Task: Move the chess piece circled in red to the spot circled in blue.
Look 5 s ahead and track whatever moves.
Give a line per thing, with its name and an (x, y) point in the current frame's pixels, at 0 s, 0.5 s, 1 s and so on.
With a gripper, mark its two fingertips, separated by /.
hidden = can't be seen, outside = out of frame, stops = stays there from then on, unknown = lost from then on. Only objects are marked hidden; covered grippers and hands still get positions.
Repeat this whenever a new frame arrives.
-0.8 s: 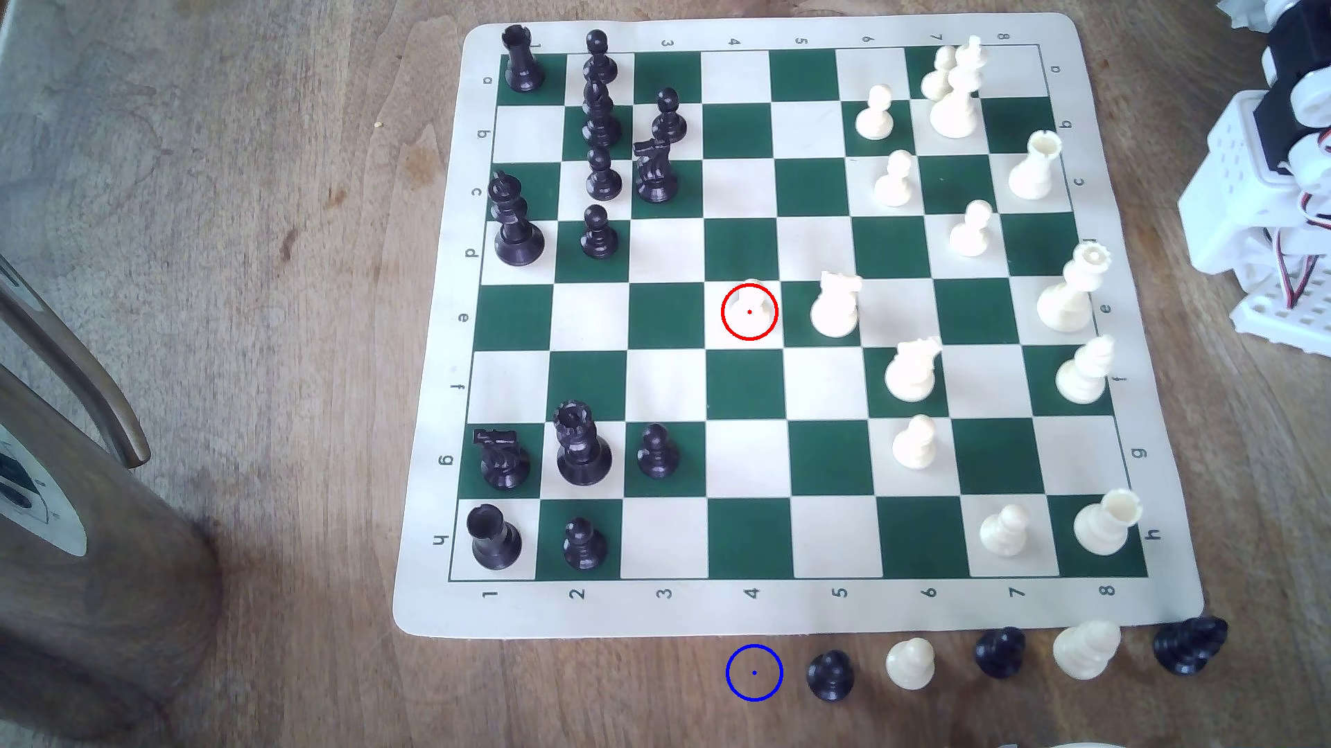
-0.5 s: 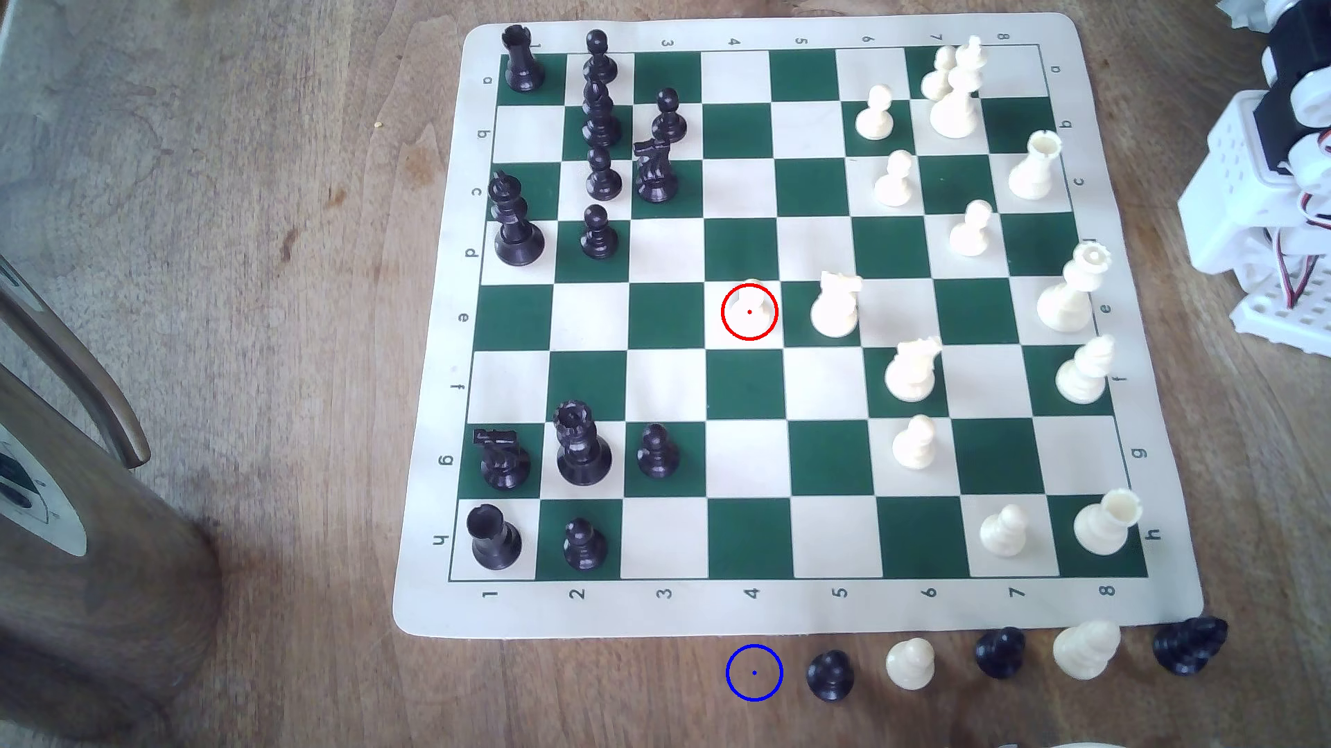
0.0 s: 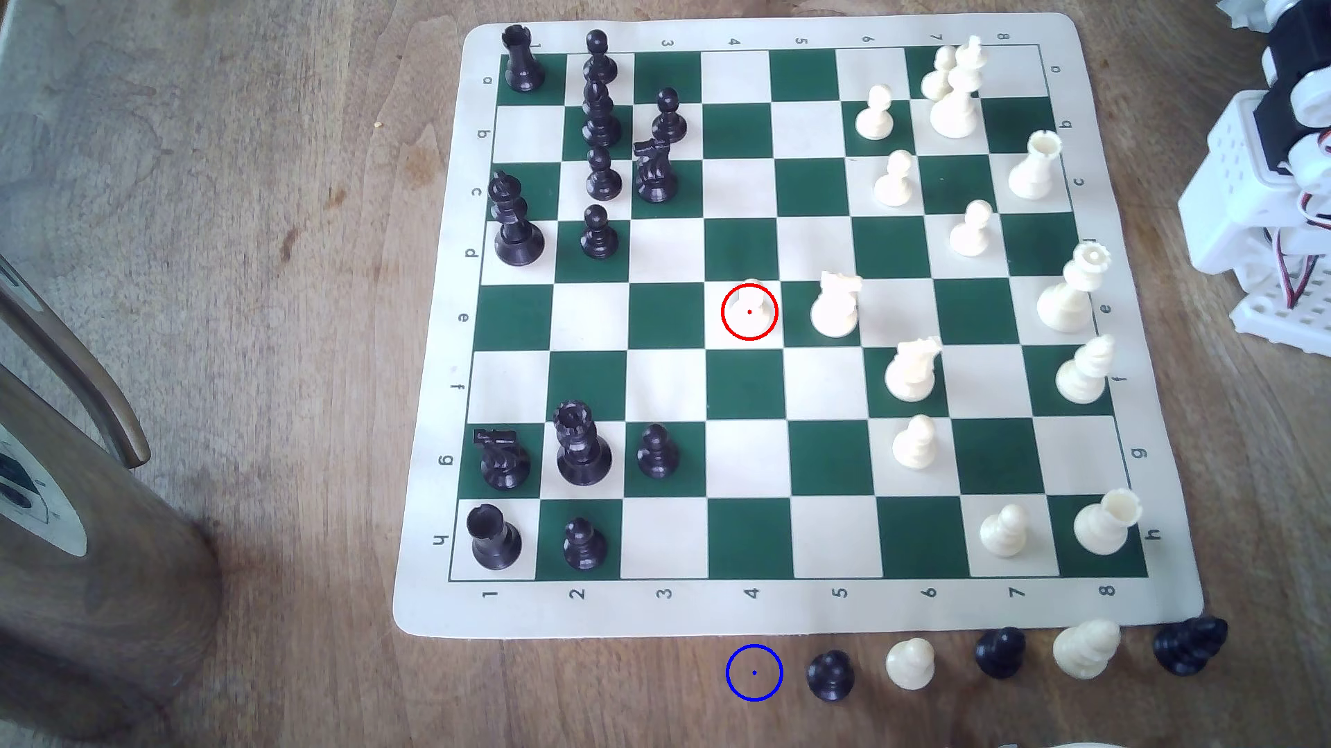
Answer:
white pawn: (749, 310) (749, 310) (749, 310) (749, 310) (749, 310) (749, 310) (749, 310) (749, 310) (749, 310) (745, 349) (739, 416)
gripper: outside outside (880, 134)/(880, 134) (825, 195)/(825, 194) (770, 246)/(767, 201) (741, 289)/(739, 247) (717, 293)/(717, 251) (734, 304)/(734, 272) (746, 317)/(745, 306) (745, 319)/(745, 308) (741, 427)/(738, 415)

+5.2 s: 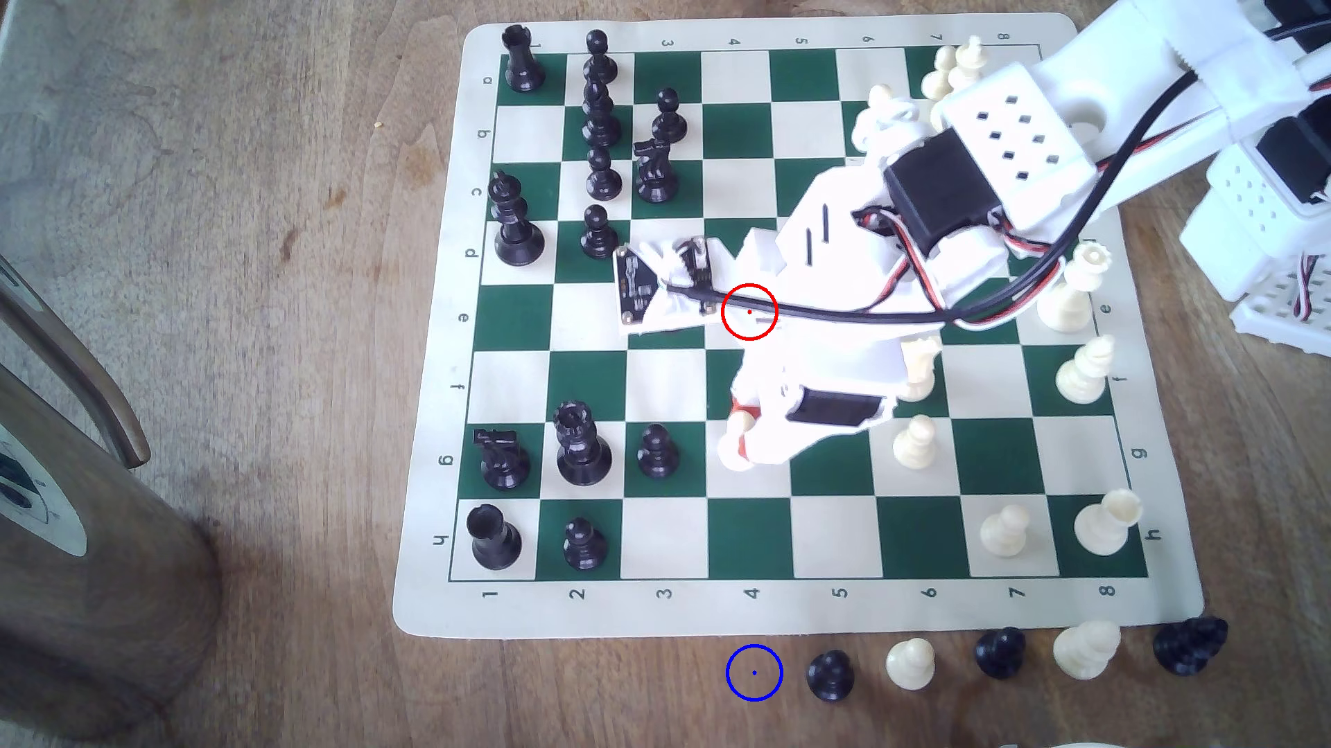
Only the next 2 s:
white pawn: (736, 443) (747, 484) (747, 577) (742, 654) (757, 679)
gripper: (745, 459)/(741, 447) (765, 489)/(761, 477) (753, 600)/(746, 588) (778, 699)/(770, 687) (780, 697)/(772, 685)

